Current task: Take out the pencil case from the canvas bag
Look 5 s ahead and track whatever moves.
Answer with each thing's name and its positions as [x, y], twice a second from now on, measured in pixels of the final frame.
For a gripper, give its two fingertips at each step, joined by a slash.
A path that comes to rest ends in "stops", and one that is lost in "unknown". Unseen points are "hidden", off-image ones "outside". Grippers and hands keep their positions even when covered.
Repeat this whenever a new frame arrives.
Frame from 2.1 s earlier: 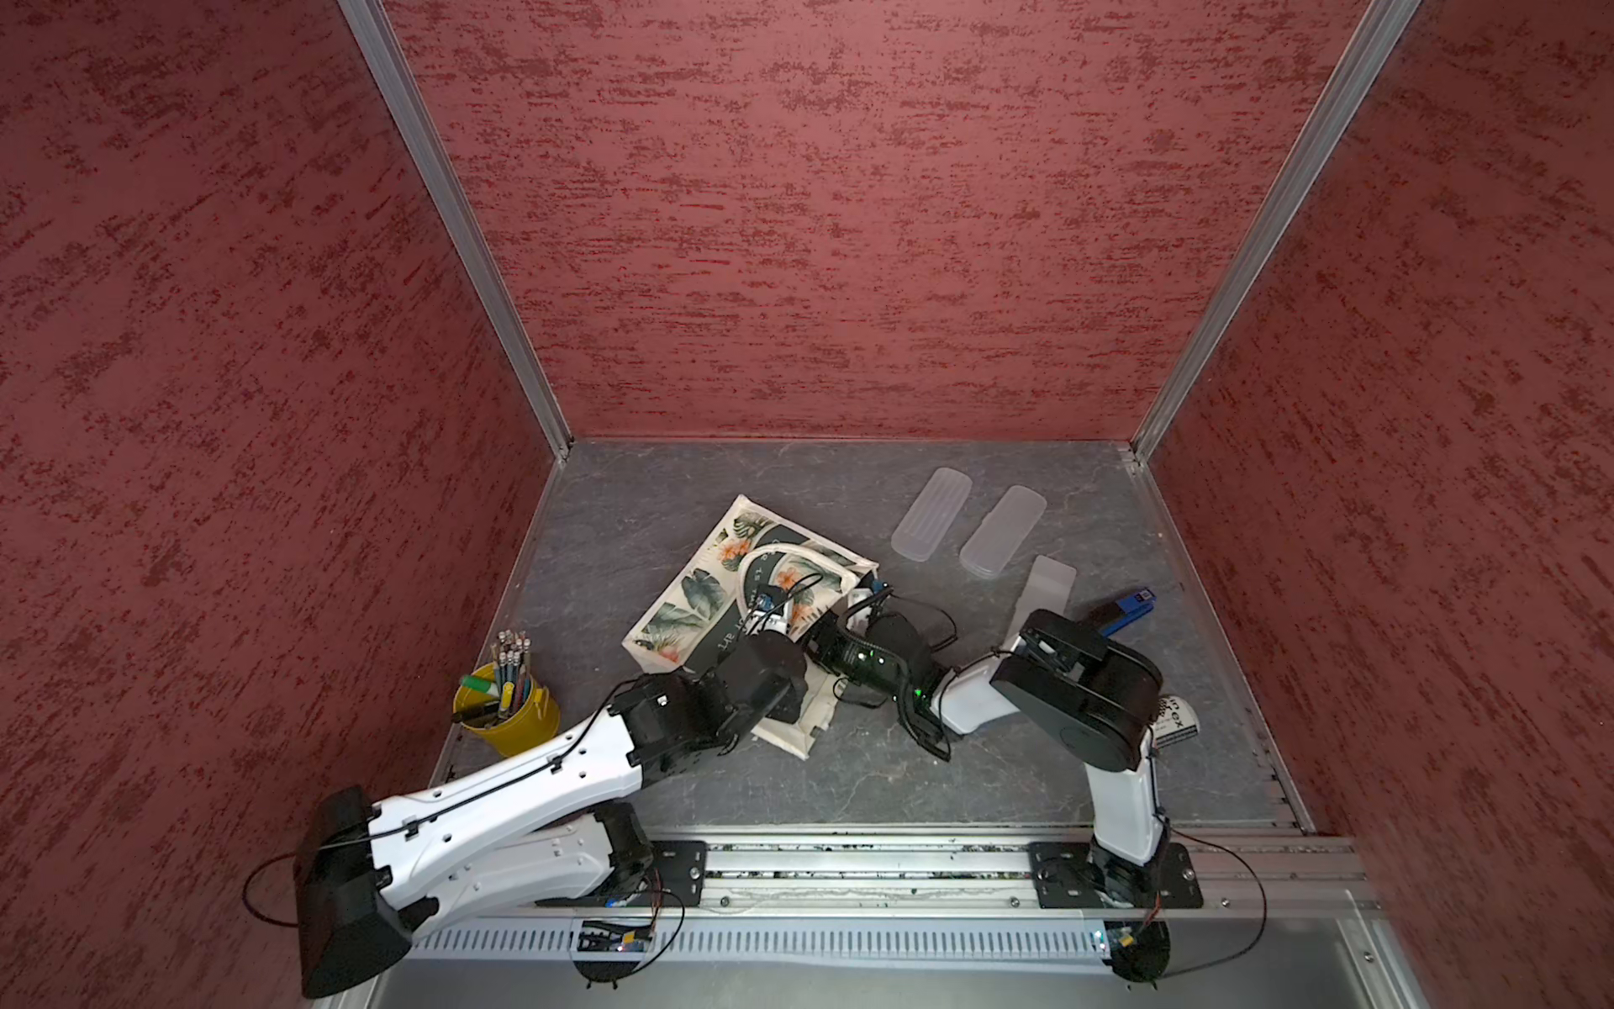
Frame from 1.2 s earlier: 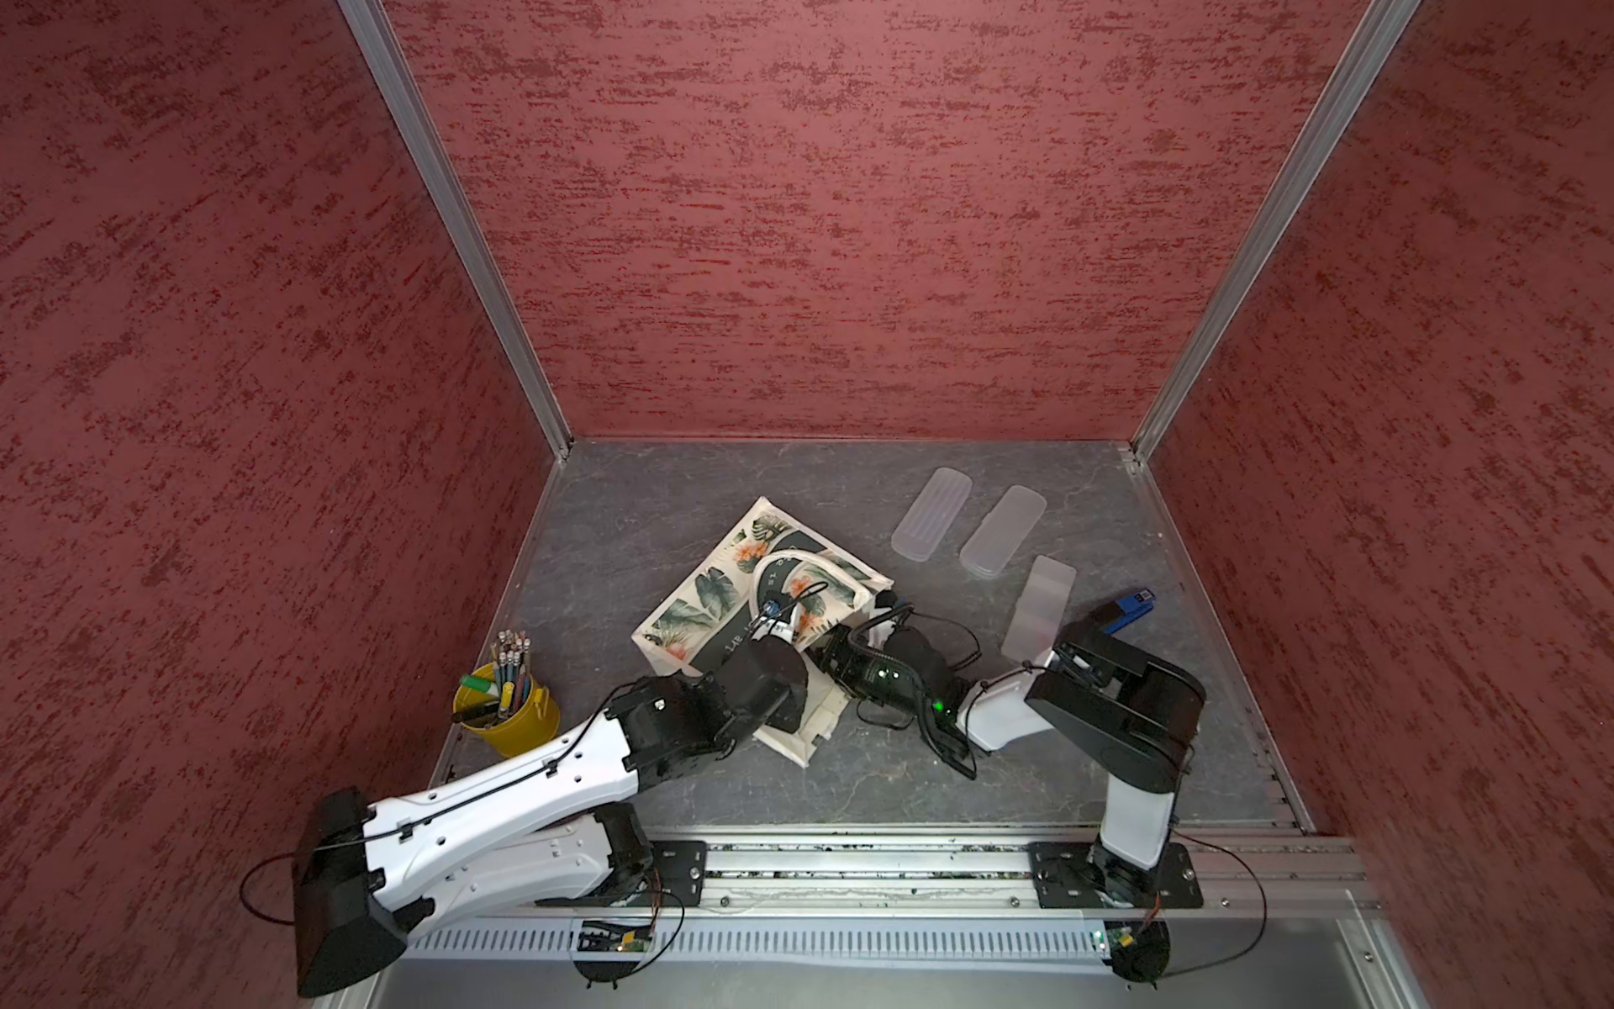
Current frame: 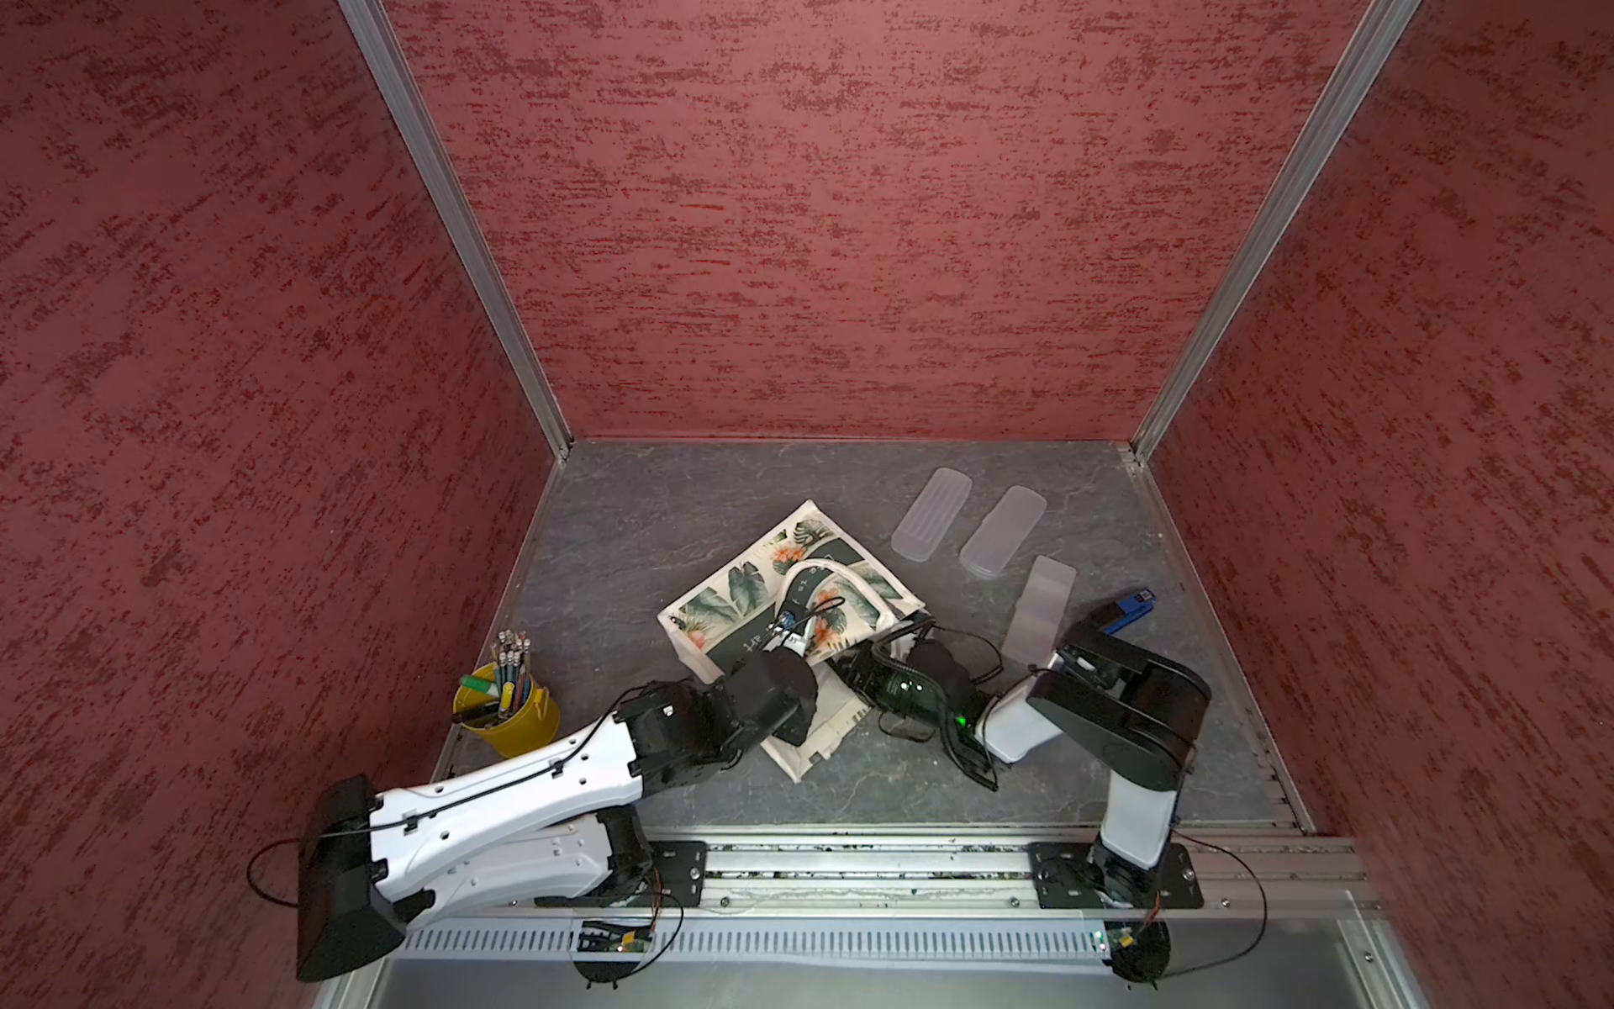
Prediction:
floral canvas bag: [792, 633] [803, 630] [803, 626] [805, 623] [814, 623] [822, 623] [832, 622] [835, 624] [833, 625] stops
robot's left gripper: [801, 676]/[806, 678] [815, 671]/[821, 673] [817, 671]/[822, 673] [826, 666]/[831, 668] [832, 667]/[837, 669] [835, 671]/[840, 674] [843, 672]/[848, 675] [845, 676]/[850, 680] [846, 673]/[851, 677] stops
robot's right gripper: [823, 646]/[835, 659] [857, 682]/[879, 699] [843, 671]/[861, 686] [820, 683]/[841, 701] [815, 671]/[832, 690] [791, 696]/[806, 719] [810, 662]/[816, 684] [830, 647]/[833, 658] [852, 631]/[860, 648] [843, 634]/[860, 661] [826, 610]/[841, 635]

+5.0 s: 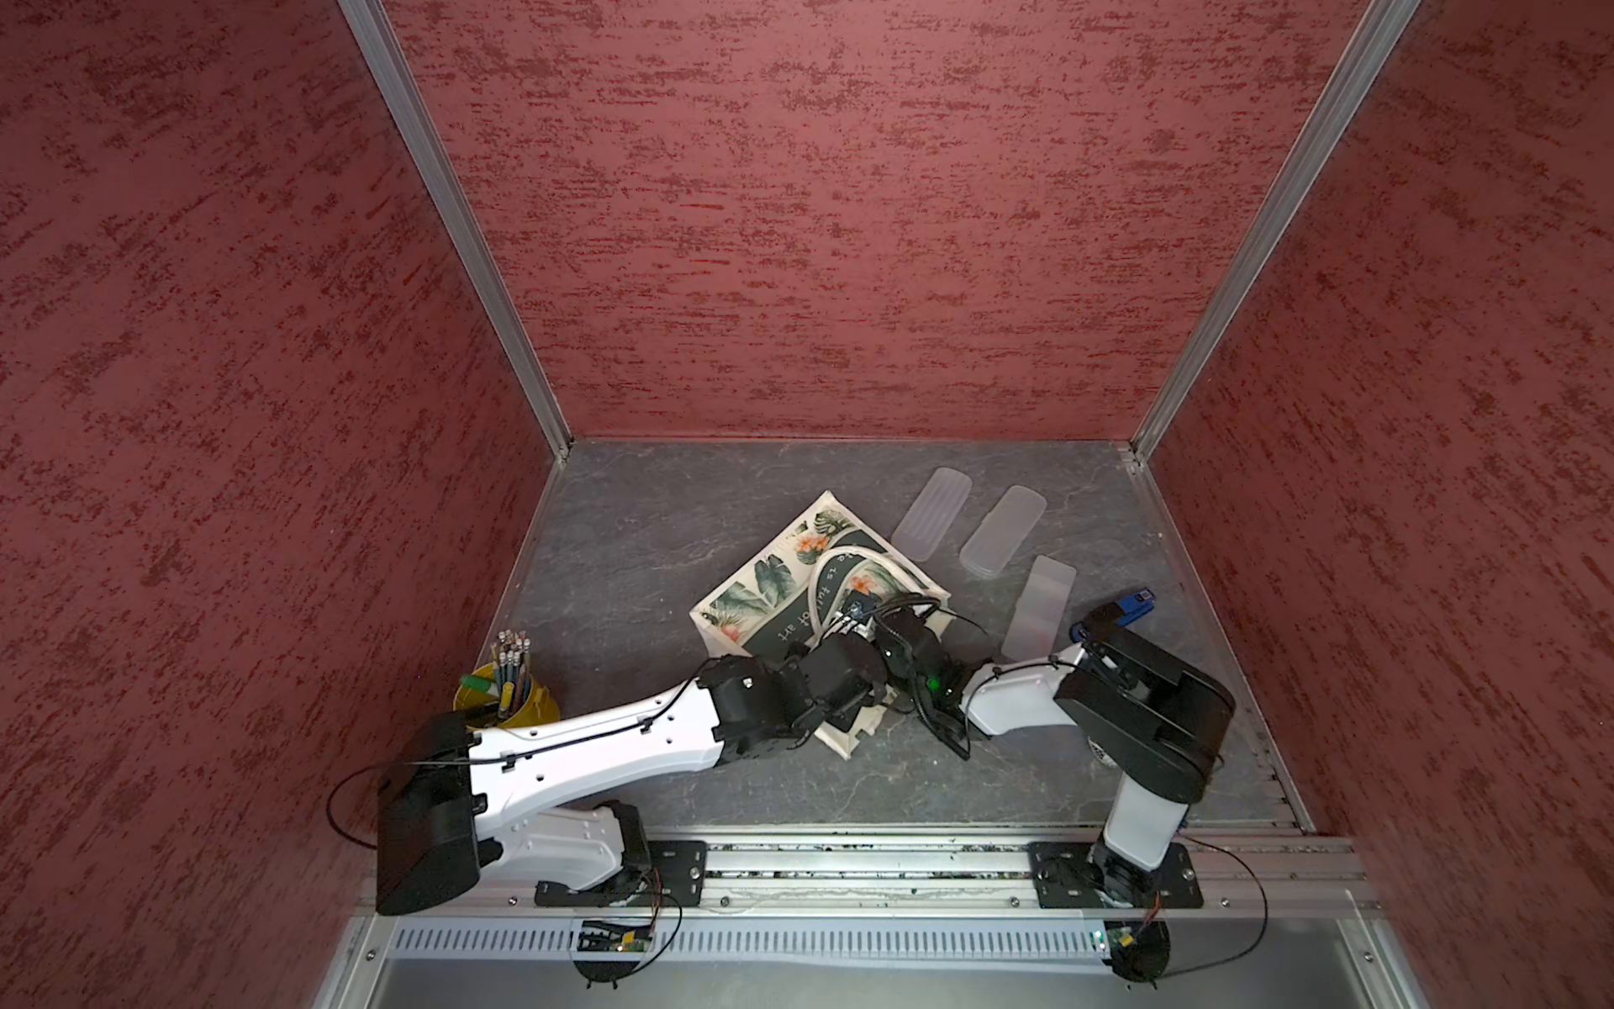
floral canvas bag: [822, 621] [812, 621] [842, 621] [850, 621] [842, 613] [820, 606] [778, 611] stops
translucent plastic pencil case: hidden hidden hidden [905, 661] [922, 664] [944, 657] [967, 661] [959, 647] [953, 624] stops
robot's left gripper: [845, 663]/[850, 666] [840, 662]/[845, 666] [860, 660]/[865, 663] [862, 657]/[867, 660] [852, 649]/[858, 651] [817, 628]/[823, 629] [758, 633]/[763, 634] stops
robot's right gripper: [826, 610]/[841, 635] [833, 624]/[840, 633] [858, 629]/[867, 635] [894, 649]/[902, 654] [926, 658]/[931, 663] [956, 654]/[961, 661] [976, 666]/[983, 675] [966, 638]/[973, 647] [961, 615]/[968, 624] [962, 599]/[986, 623] [971, 607]/[998, 634]

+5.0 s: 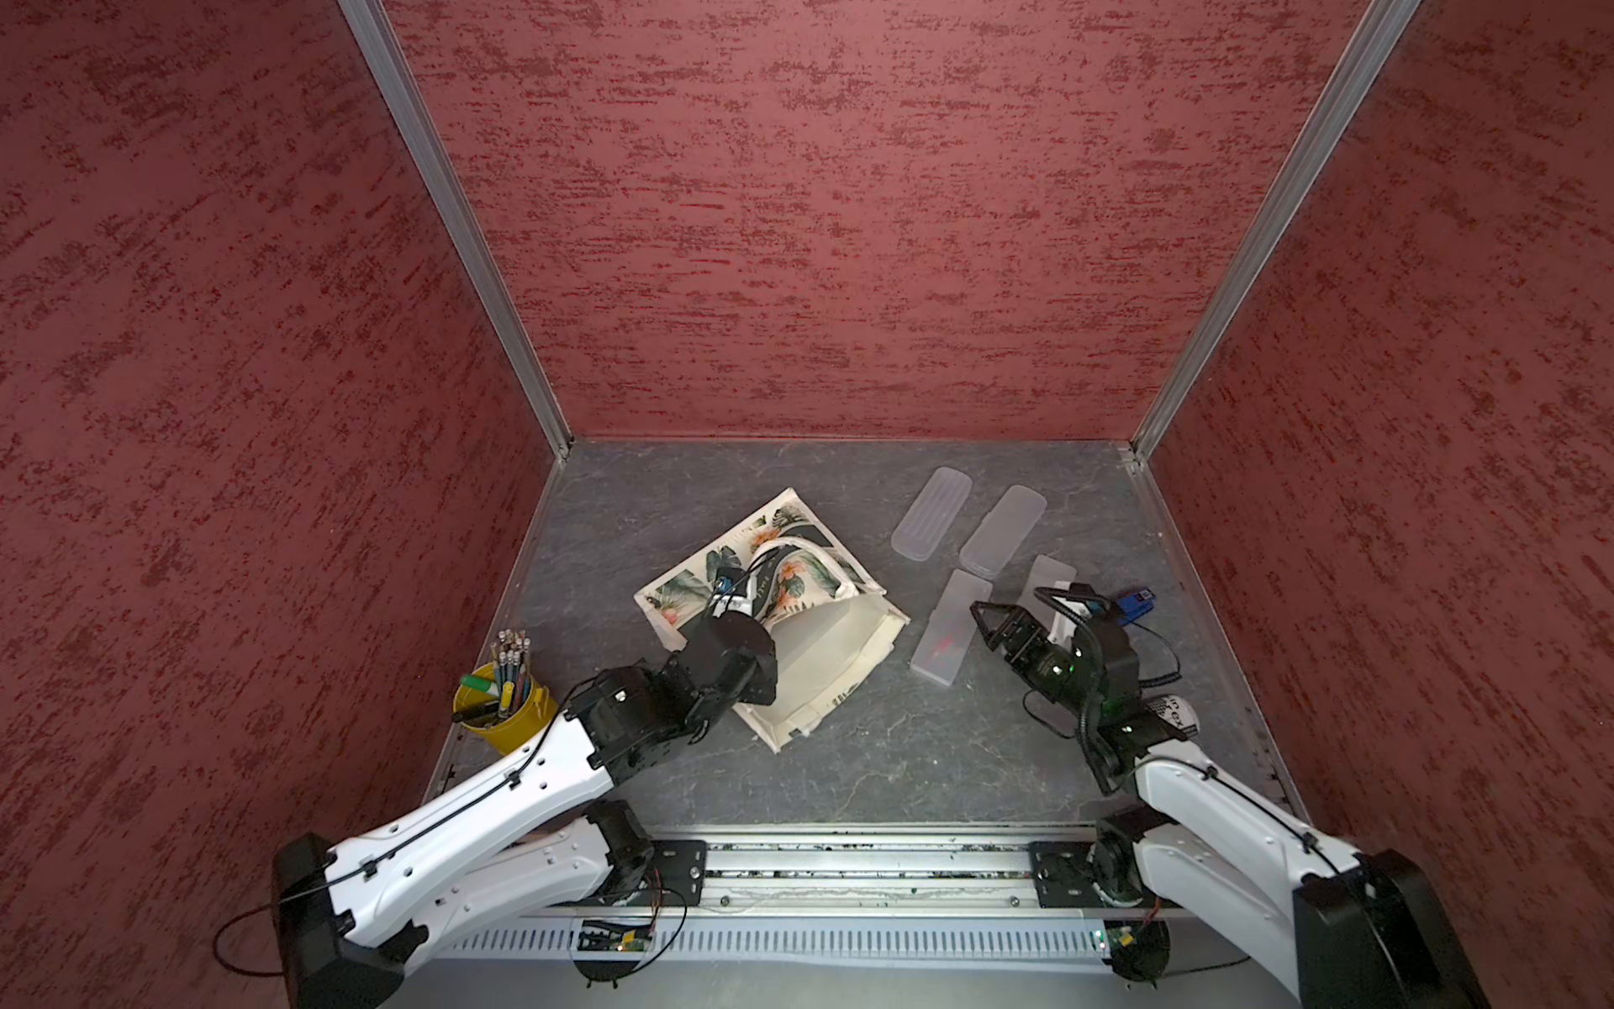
floral canvas bag: [774, 615] [777, 619] [784, 621] [791, 621] [803, 623] [816, 626] [822, 628] stops
robot's left gripper: [761, 643]/[767, 643] [770, 647]/[775, 648] [780, 650]/[785, 651] [795, 655]/[800, 656] [809, 653]/[814, 655] [824, 662]/[829, 665] [826, 664]/[831, 666] [828, 667]/[833, 669] [832, 668]/[837, 670] [835, 665]/[840, 668] [846, 660]/[851, 663]
robot's right gripper: [971, 607]/[998, 634] [944, 654]/[965, 669] [904, 690]/[928, 701] [886, 683]/[911, 694] [865, 673]/[891, 681] [850, 672]/[874, 684] [842, 663]/[864, 681] [826, 655]/[849, 679] [817, 638]/[838, 662] [810, 636]/[825, 646] [820, 638]/[827, 642]

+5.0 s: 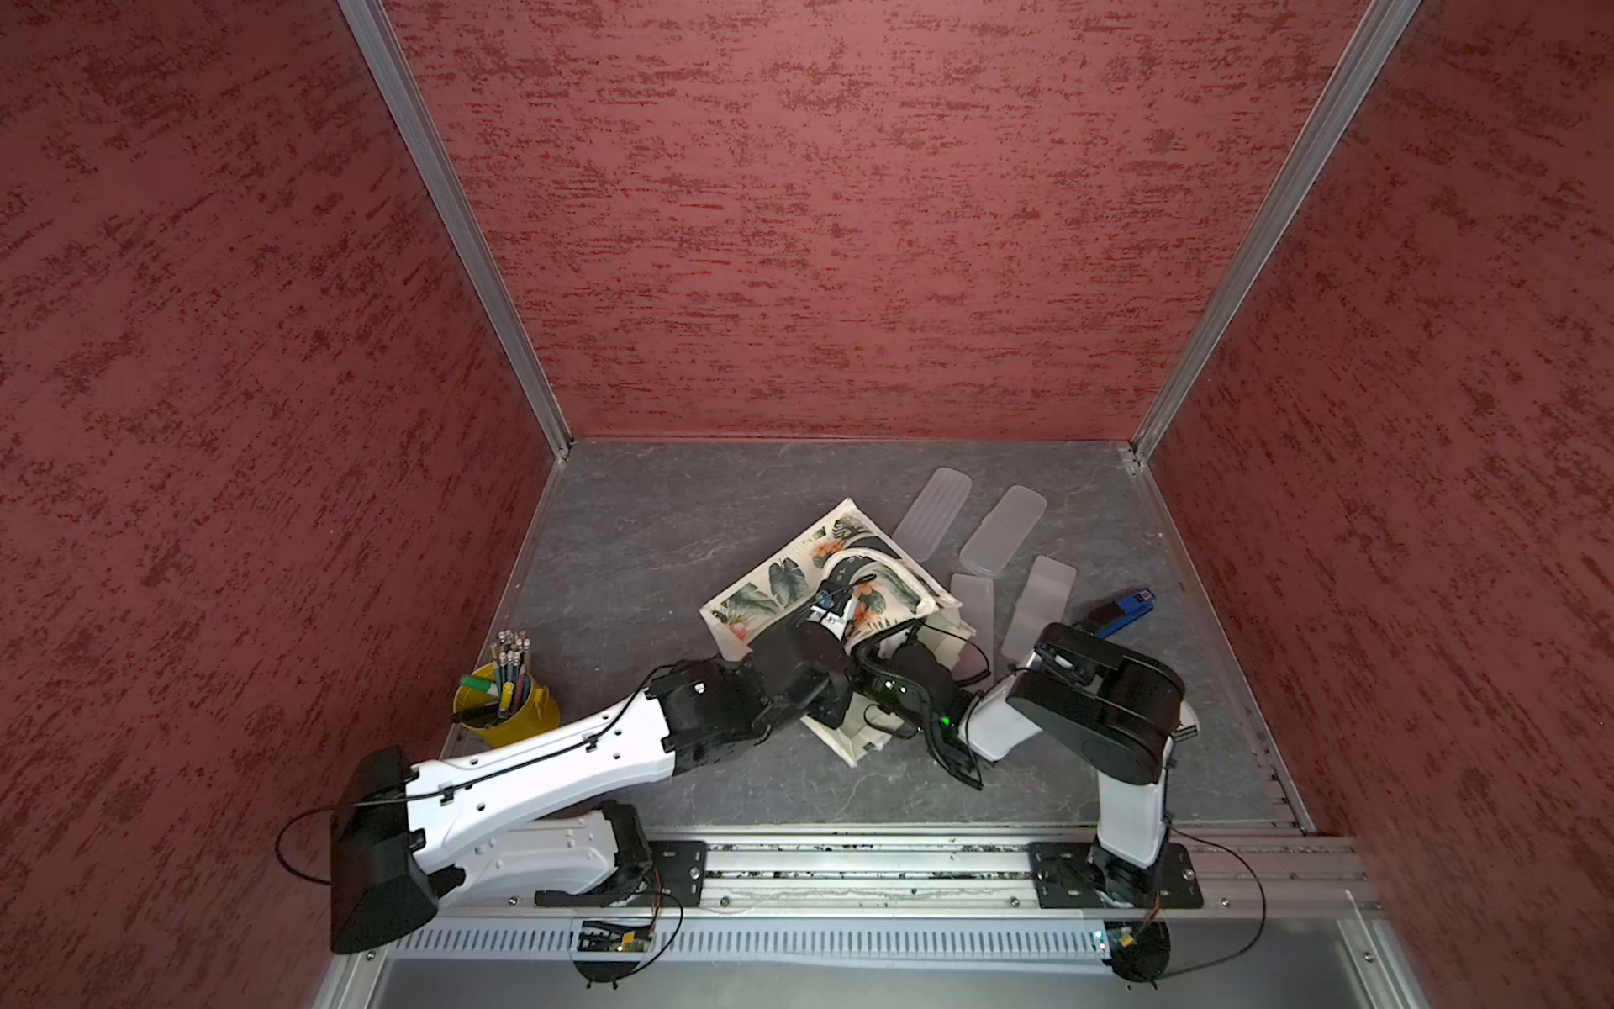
floral canvas bag: [832, 626] [835, 626] [828, 612] [820, 596] [809, 576] [802, 571] [791, 573] stops
translucent plastic pencil case: hidden hidden hidden [923, 665] [955, 663] [960, 659] [959, 648] [961, 638] [959, 637] [934, 627] [908, 615]
dark green case: hidden hidden hidden [833, 592] [814, 568] [808, 562] [793, 568] stops
robot's left gripper: [846, 660]/[851, 663] [844, 658]/[849, 660] [835, 639]/[841, 641] [806, 598]/[811, 599] [792, 570]/[798, 571] [787, 562]/[793, 562] [756, 557]/[761, 556] [760, 566]/[766, 566] [766, 568]/[771, 568] [753, 568]/[758, 568] [752, 568]/[758, 568]
robot's right gripper: [820, 638]/[827, 642] [842, 647]/[848, 651] [858, 670]/[863, 671] [903, 667]/[907, 667] [933, 665]/[939, 667] [936, 664]/[943, 667] [936, 646]/[943, 649] [939, 639]/[946, 642] [939, 646]/[948, 650] [912, 631]/[921, 636] [889, 618]/[898, 623]

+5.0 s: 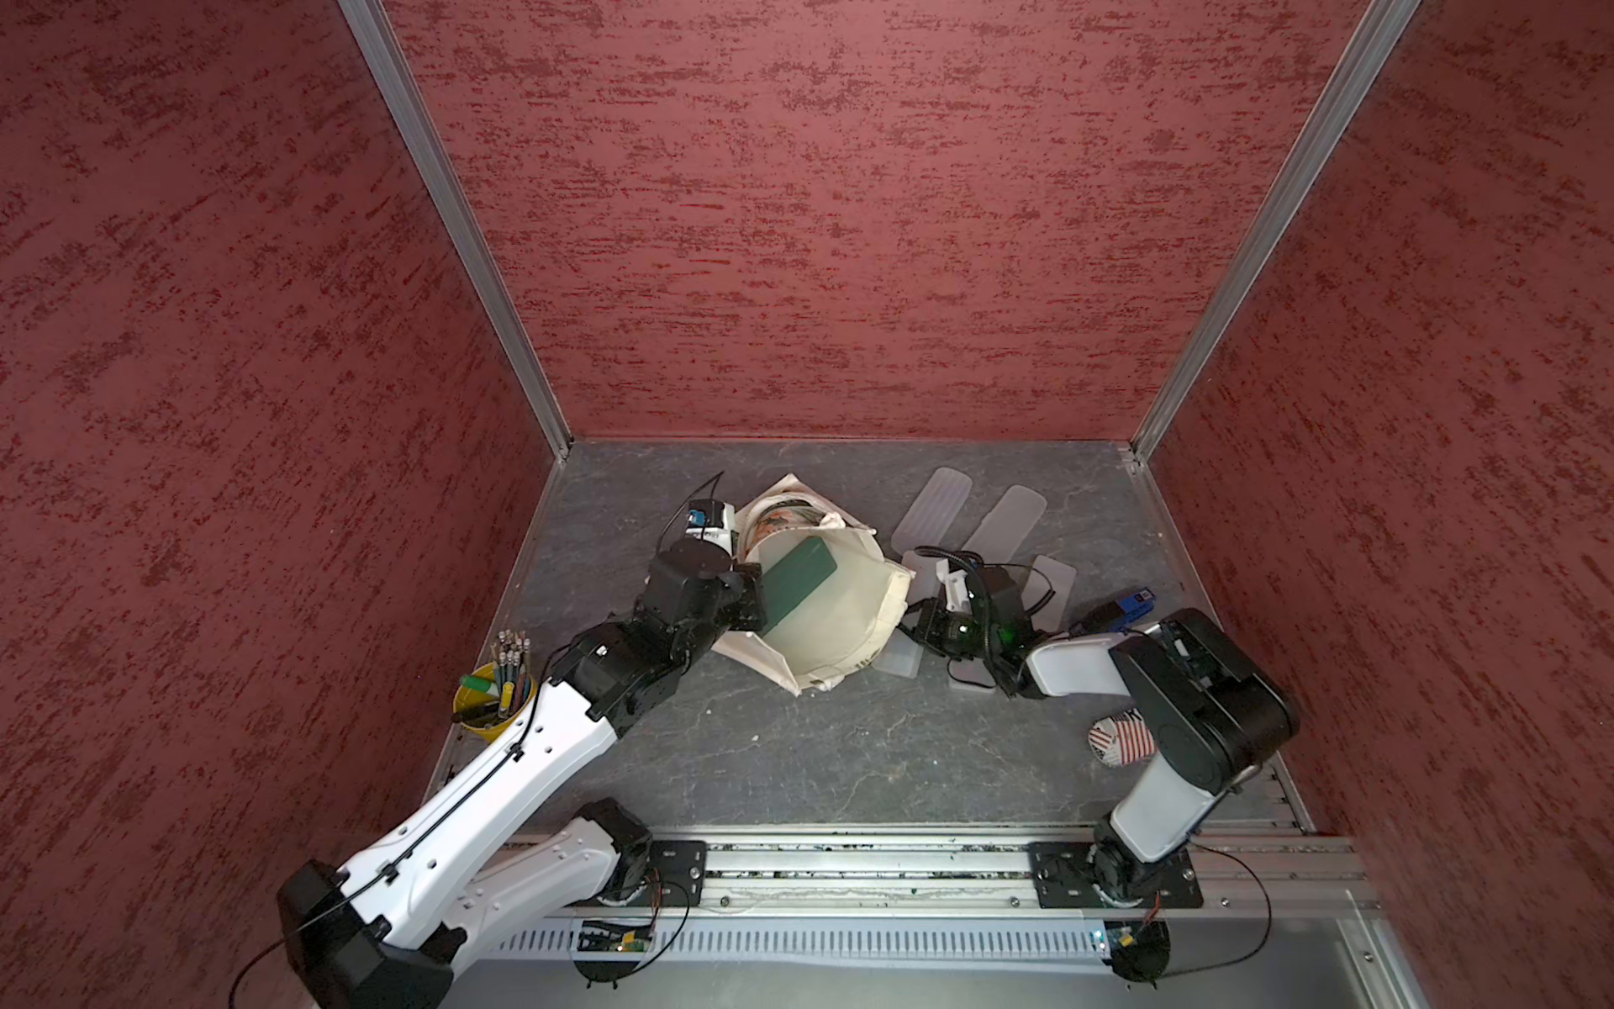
robot's left gripper: [752, 568]/[758, 568] [748, 571]/[754, 571] [750, 577]/[756, 577] [755, 586]/[760, 586] [763, 602]/[768, 603] [772, 612]/[777, 613] stops
robot's right gripper: [889, 618]/[898, 623] [880, 601]/[911, 617] [905, 574]/[943, 591] [872, 630]/[903, 636] [832, 665]/[867, 663] [825, 663]/[860, 661] [824, 660]/[858, 662] [826, 663]/[860, 665] [827, 663]/[861, 666] [826, 666]/[860, 671] [838, 645]/[870, 653]

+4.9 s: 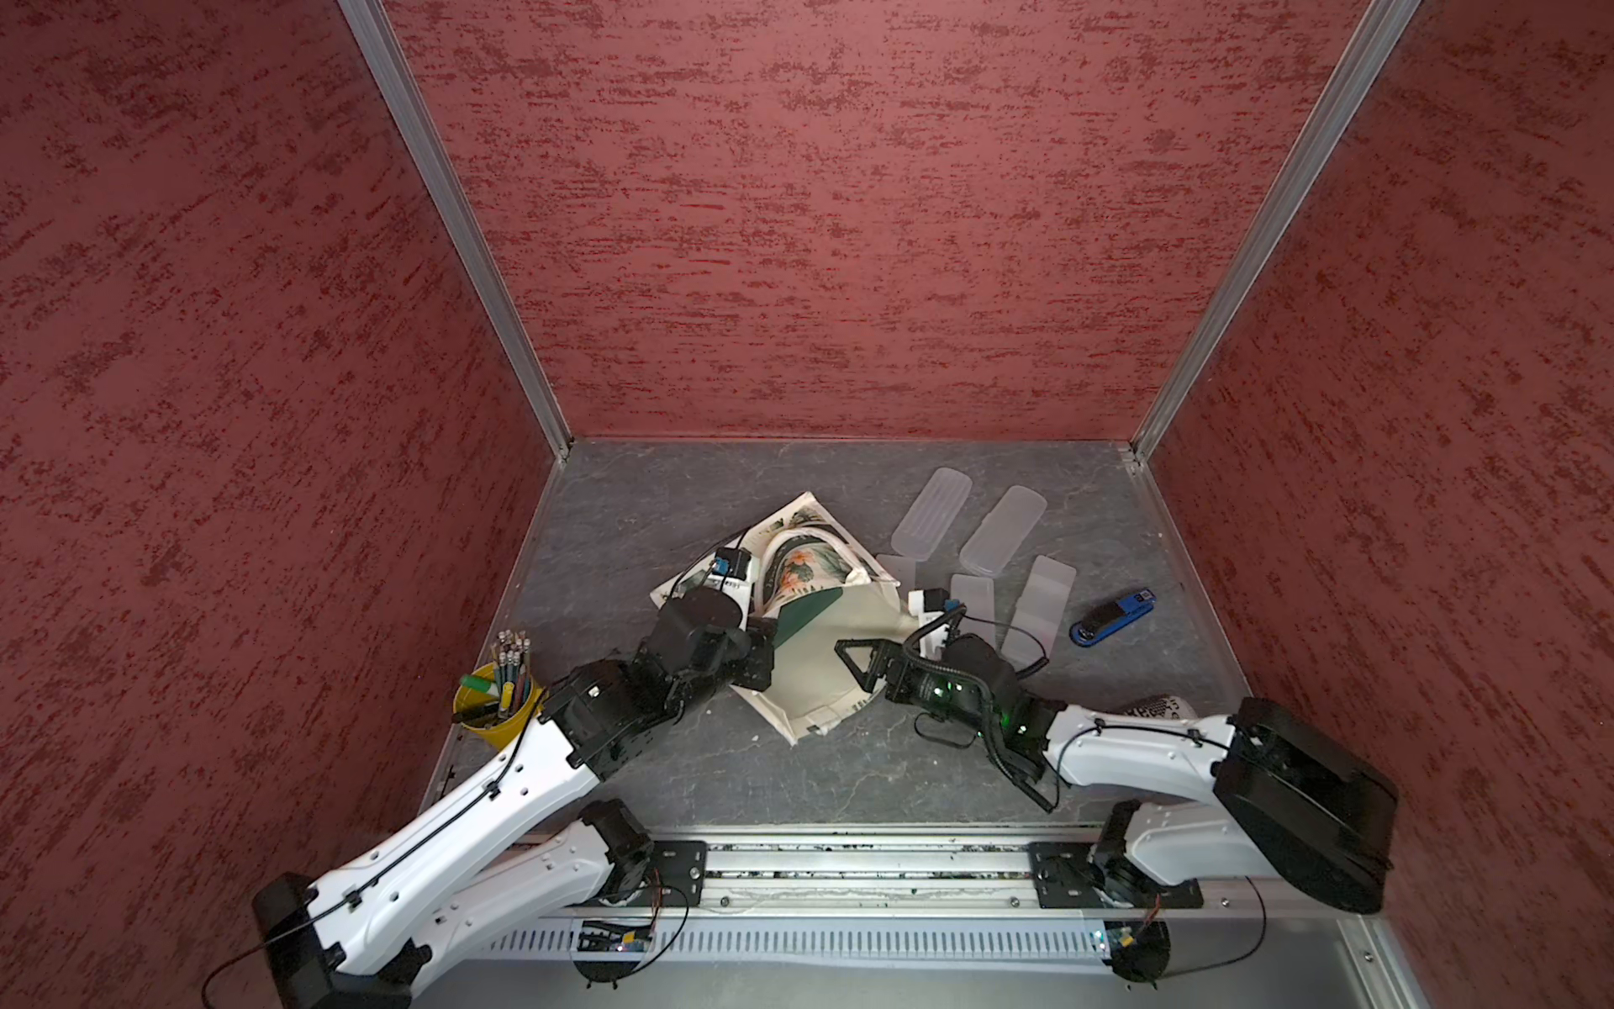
floral canvas bag: [792, 613] [792, 613] [794, 613] [794, 613] [797, 607] [797, 605] [789, 601] [773, 602] [767, 605] [763, 610] [759, 615]
robot's left gripper: [771, 624]/[776, 625] [776, 624]/[782, 626] [777, 625]/[782, 626] [779, 623]/[784, 625] [791, 615]/[797, 616] [796, 611]/[801, 612] [799, 612]/[804, 613] [794, 615]/[799, 617] [798, 620]/[804, 622] [790, 645]/[795, 648] [810, 646]/[814, 649]
robot's right gripper: [836, 648]/[869, 656] [839, 645]/[871, 653] [837, 647]/[868, 656] [840, 640]/[869, 653] [807, 638]/[833, 659] [806, 627]/[831, 650] [806, 610]/[834, 633] [788, 601]/[819, 623] [797, 592]/[827, 619] [777, 613]/[806, 638] [746, 638]/[776, 661]

